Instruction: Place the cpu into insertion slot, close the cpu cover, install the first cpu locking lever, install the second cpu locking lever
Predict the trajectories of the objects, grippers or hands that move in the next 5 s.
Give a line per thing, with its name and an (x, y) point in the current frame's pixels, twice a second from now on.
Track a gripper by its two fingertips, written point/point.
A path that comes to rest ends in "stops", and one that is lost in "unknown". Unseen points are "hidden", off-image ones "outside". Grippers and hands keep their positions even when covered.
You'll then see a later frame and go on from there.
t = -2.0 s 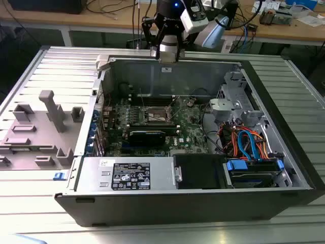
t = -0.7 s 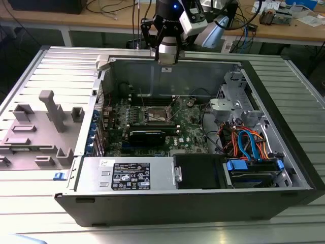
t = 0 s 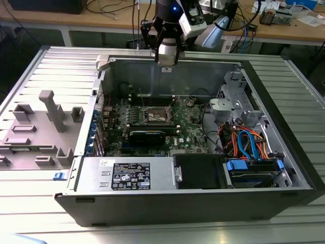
gripper: (174, 62)/(158, 61) (174, 63)/(158, 62) (174, 63)/(158, 62) (174, 64)/(158, 63) (174, 66)/(158, 65) (174, 67)/(158, 66) (174, 68)/(158, 67) stops

